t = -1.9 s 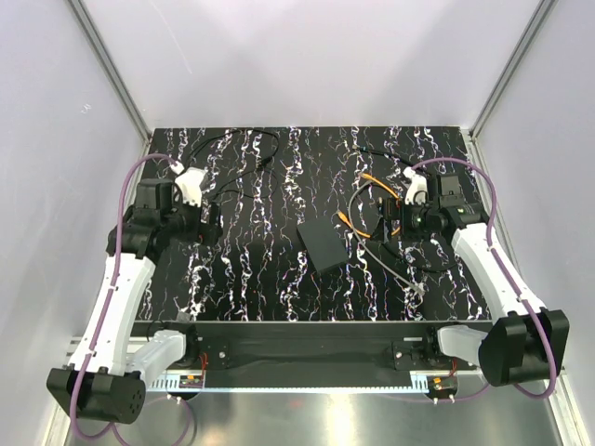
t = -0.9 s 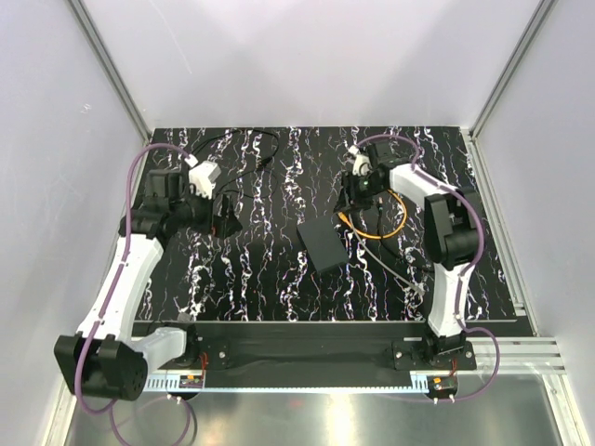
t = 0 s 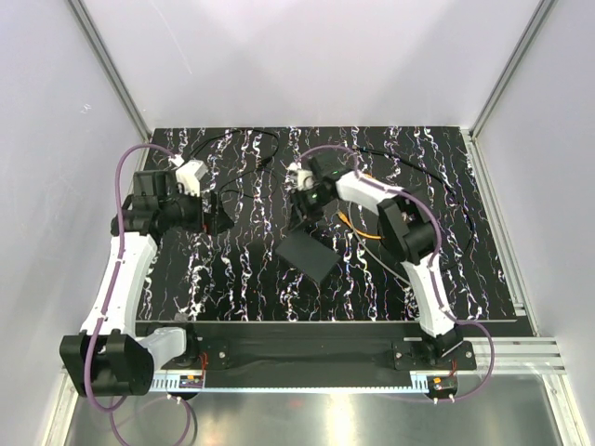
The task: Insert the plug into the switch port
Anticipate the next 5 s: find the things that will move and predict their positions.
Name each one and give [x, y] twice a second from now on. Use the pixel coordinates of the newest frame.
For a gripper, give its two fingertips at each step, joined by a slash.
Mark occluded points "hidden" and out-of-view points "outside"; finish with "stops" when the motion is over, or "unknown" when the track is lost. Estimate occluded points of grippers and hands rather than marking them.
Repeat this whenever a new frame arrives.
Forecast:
black network switch box: [307, 256] [299, 273] [301, 272] [300, 258] [302, 249] [303, 247] [311, 249] stops
left gripper: [223, 231]/[234, 223] [214, 221]/[224, 214] [215, 217]/[226, 208] [216, 214]/[227, 206] [248, 219]/[255, 215] [272, 240]/[279, 236] [291, 260]/[296, 256] [265, 228]/[274, 224] [231, 194]/[243, 190] [215, 184]/[228, 182] [211, 188]/[224, 186]
right gripper: [288, 230]/[297, 226] [299, 252]/[312, 249] [313, 293]/[328, 294] [310, 280]/[326, 281] [324, 246]/[338, 256] [328, 238]/[339, 252] [327, 232]/[337, 246] [324, 221]/[335, 237] [321, 209]/[330, 229] [318, 203]/[326, 225] [318, 202]/[326, 223]

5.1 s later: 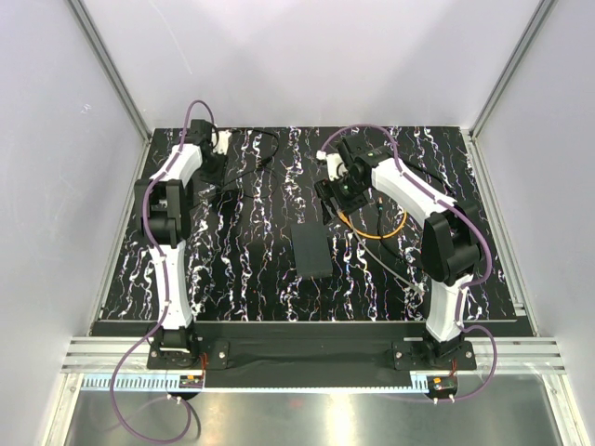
thin black power cord with plug: [236, 186] [236, 186] [230, 174] [221, 172] [223, 189] [225, 193] [225, 193] [225, 194] [230, 204] stops
left gripper: [210, 189]/[223, 188] [215, 190]/[219, 189] [210, 166]/[214, 165] [205, 166]/[207, 163] [214, 188]/[216, 184] [224, 190]/[225, 186] [227, 191]/[226, 186] [224, 196]/[223, 186] [210, 213]/[209, 195] [236, 237]/[234, 225] [250, 239]/[247, 229]
right gripper: [318, 202]/[325, 223] [318, 199]/[325, 221] [320, 189]/[324, 208] [299, 170]/[296, 184] [261, 179]/[258, 190] [237, 193]/[235, 205] [239, 198]/[238, 208] [242, 207]/[243, 210] [259, 220]/[261, 224] [260, 226]/[262, 230] [258, 231]/[260, 234]

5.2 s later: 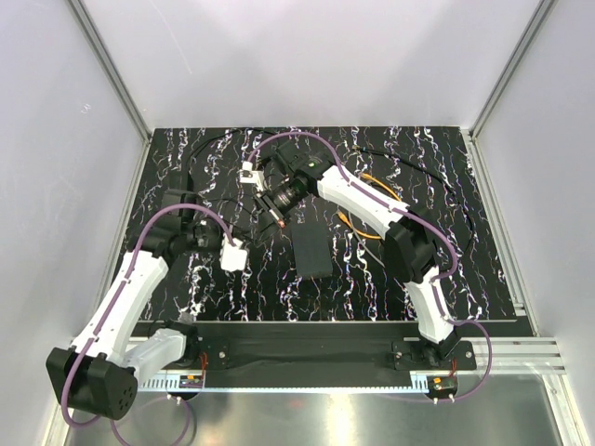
thin black power cord with plug: [230, 208] [230, 208] [230, 214] [233, 222] stops
left gripper: [255, 240]/[252, 230] [253, 240]/[251, 234] [252, 255]/[253, 251] [267, 266]/[270, 263] [283, 268]/[286, 265] [286, 267]/[290, 264] [289, 259]/[292, 256] [295, 252]/[296, 248] stops
right gripper: [258, 232]/[259, 236] [255, 233]/[260, 240] [298, 223]/[305, 231] [325, 229]/[329, 241] [327, 241]/[330, 255] [326, 242]/[330, 256] [319, 238]/[324, 246] [306, 236]/[311, 240] [301, 239]/[306, 243] stops

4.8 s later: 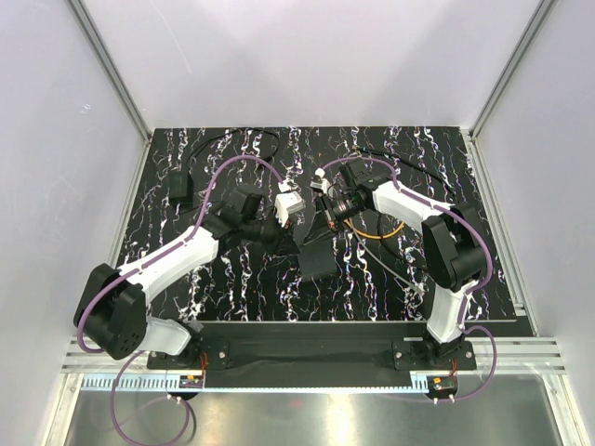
left gripper: [298, 253]/[299, 249] [299, 253]/[300, 249] [299, 254]/[300, 250] [282, 266]/[285, 263] [280, 276]/[284, 273] [286, 273]/[289, 270] stops
right gripper: [303, 242]/[306, 244] [303, 242]/[306, 245] [302, 243]/[306, 246] [318, 233]/[324, 238] [330, 245]/[338, 253] [328, 251]/[337, 259] [328, 252]/[337, 259] [327, 253]/[337, 259] [327, 254]/[337, 259] [328, 256]/[336, 260] [325, 258]/[333, 261]

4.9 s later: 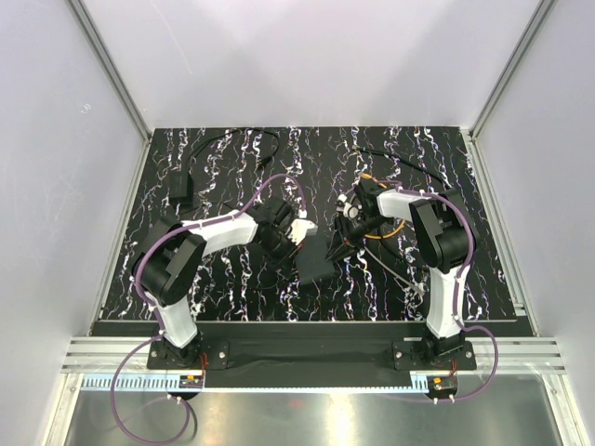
black network switch box: [314, 256] [311, 256] [302, 253] [294, 250] stops
black ethernet cable: [424, 212] [424, 212] [424, 212] [424, 212] [424, 212] [424, 212] [424, 212] [424, 210] [424, 210] [420, 220] [412, 227]
left gripper: [288, 271]/[292, 269] [287, 271]/[290, 268] [278, 265]/[283, 261] [271, 264]/[278, 257] [262, 245]/[276, 238] [257, 231]/[274, 224] [259, 231]/[276, 224] [261, 228]/[278, 221] [260, 227]/[280, 218] [311, 242]/[319, 227] [354, 244]/[360, 235]
right gripper: [325, 257]/[334, 261] [323, 260]/[331, 263] [313, 262]/[321, 266] [303, 260]/[313, 265] [335, 227]/[349, 230] [367, 211]/[383, 211] [374, 213]/[386, 212] [376, 210]/[382, 210] [377, 210]/[380, 212] [370, 228]/[373, 231] [367, 241]/[369, 244]

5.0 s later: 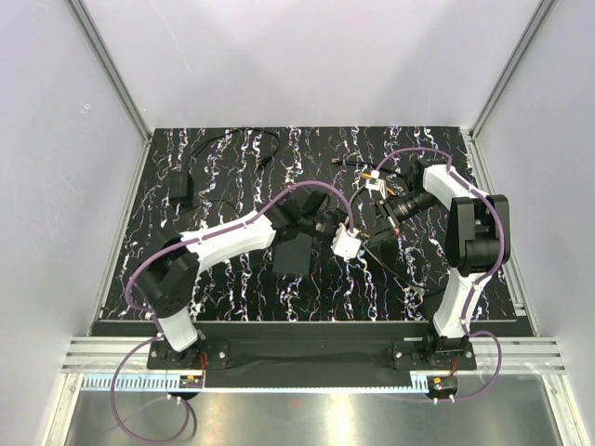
black ethernet cable: [412, 228] [412, 228] [410, 226] [406, 220] [401, 215] stops
left gripper: [357, 244]/[363, 235] [364, 244]/[368, 238] [361, 241]/[364, 237] [351, 232]/[353, 229] stops
right gripper: [366, 242]/[369, 244] [368, 241]/[371, 245] [370, 236]/[376, 243] [380, 226]/[388, 234] [377, 229]/[385, 237] [368, 229]/[376, 239] [367, 231]/[374, 241] [365, 229]/[371, 239] [363, 229]/[367, 237] [362, 231]/[364, 236] [361, 231]/[363, 235]

